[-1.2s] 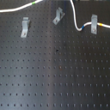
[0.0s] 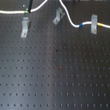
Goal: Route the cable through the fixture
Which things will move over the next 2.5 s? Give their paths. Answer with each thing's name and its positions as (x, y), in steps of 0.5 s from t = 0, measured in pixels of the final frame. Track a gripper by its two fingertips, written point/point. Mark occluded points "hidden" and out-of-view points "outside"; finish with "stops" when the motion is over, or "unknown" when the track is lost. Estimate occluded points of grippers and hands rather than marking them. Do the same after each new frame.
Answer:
white cable with colored bands: (62, 3) (61, 4) (60, 6) (59, 7) (58, 7) (57, 8)
robot gripper: outside outside outside (56, 6)/(56, 5) (54, 7)/(54, 5) (53, 8)/(54, 6)

